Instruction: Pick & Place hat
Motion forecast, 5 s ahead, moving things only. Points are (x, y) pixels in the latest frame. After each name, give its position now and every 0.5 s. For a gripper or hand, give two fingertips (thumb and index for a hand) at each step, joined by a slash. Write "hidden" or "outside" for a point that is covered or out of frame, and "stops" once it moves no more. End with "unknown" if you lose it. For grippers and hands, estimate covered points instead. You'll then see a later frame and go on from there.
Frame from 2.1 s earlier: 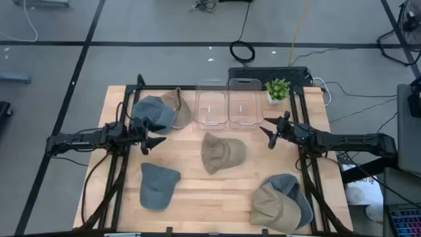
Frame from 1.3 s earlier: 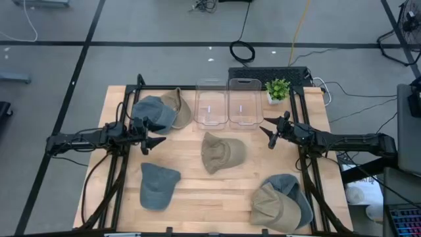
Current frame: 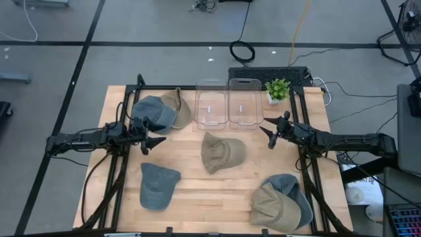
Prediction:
robot's right gripper: (260, 129)/(264, 122) (260, 129)/(264, 122) (260, 129)/(264, 122) (260, 129)/(264, 122) (260, 129)/(264, 121) (260, 129)/(264, 121) (259, 126)/(265, 115) (259, 115)/(265, 103) (261, 101)/(269, 90) (264, 80)/(275, 70) (257, 89)/(267, 77)

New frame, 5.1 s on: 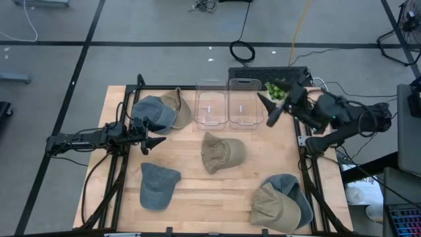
robot's right gripper: (258, 94)/(268, 81) (258, 130)/(267, 114) (261, 158)/(270, 142) (262, 163)/(272, 146) (265, 157)/(276, 140) (256, 196)/(257, 182) (255, 205)/(248, 190) (272, 214)/(261, 202) (264, 206)/(255, 195) (259, 199)/(251, 190) (262, 201)/(256, 192)

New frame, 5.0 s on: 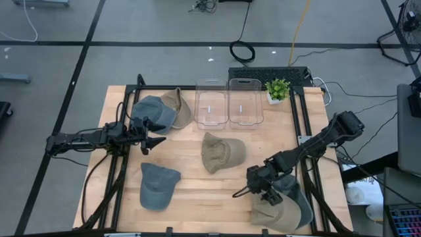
tan baseball cap: (274, 209) (275, 210) (272, 209) (259, 199) (245, 182) (238, 172) (235, 166) (234, 146) (234, 122) (243, 95) (248, 77)
robot's right gripper: (262, 201)/(256, 192) (262, 201)/(260, 198) (259, 201)/(259, 201) (259, 195)/(259, 195) (257, 185)/(257, 185) (250, 172)/(250, 172) (247, 161)/(247, 161) (242, 144)/(242, 144) (239, 114)/(239, 114) (249, 85)/(249, 85) (252, 66)/(252, 66)

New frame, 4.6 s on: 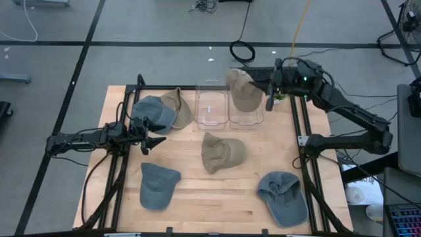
tan baseball cap: (245, 90) (248, 74) (249, 71) (245, 76) (245, 84) (245, 87) stops
human hand: outside outside (287, 234)/(305, 222) (282, 234)/(314, 208) (277, 233)/(317, 200) (276, 232)/(308, 205) (277, 231)/(299, 211) outside outside outside outside
robot's right gripper: (249, 82)/(249, 82) (253, 63)/(253, 63) (254, 55)/(254, 55) (248, 62)/(248, 62) (247, 70)/(247, 70) (248, 75)/(248, 75) (249, 70)/(251, 64) (250, 63)/(254, 56) (248, 69)/(254, 62) (242, 84)/(248, 79) (237, 108)/(242, 100)

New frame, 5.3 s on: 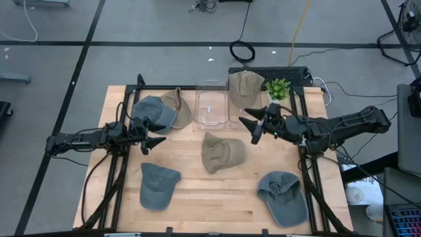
tan baseball cap: (222, 153) (222, 153) (222, 153) (222, 153) (222, 153) (222, 153) (219, 153) (218, 152) (218, 140) (221, 128) (225, 117)
robot's right gripper: (239, 117)/(245, 110) (243, 130)/(247, 126) (245, 140)/(249, 138) (249, 145)/(253, 144) (248, 148)/(252, 148) (238, 151)/(243, 150) (235, 155)/(236, 155) (232, 155)/(232, 155) (236, 147)/(236, 147) (242, 135)/(242, 135) (245, 133)/(245, 133)

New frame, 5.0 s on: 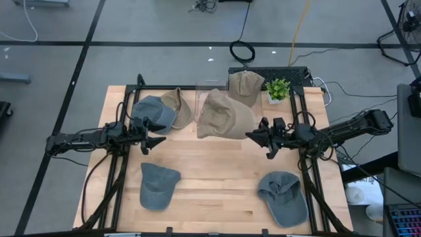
tan baseball cap: (225, 117) (226, 116) (227, 115) (227, 114) (227, 113) (226, 113) (226, 113) (226, 113) (222, 113) (199, 105) (216, 107)
robot's left gripper: (167, 128)/(167, 138) (167, 127)/(166, 136) (163, 122)/(159, 129) (165, 111)/(161, 118) (183, 102)/(179, 112) (206, 100)/(204, 112) (210, 105)/(208, 115) (209, 108)/(209, 110) (208, 110)/(208, 111) (200, 91)/(200, 92) (215, 93)/(216, 94)
robot's right gripper: (245, 133)/(245, 133) (246, 133)/(246, 133) (247, 132)/(247, 132) (245, 133)/(245, 133) (247, 131)/(247, 131) (247, 131)/(247, 131) (247, 131)/(247, 131) (247, 131)/(247, 131) (246, 134)/(245, 130) (251, 154)/(248, 143) (254, 153)/(251, 143)

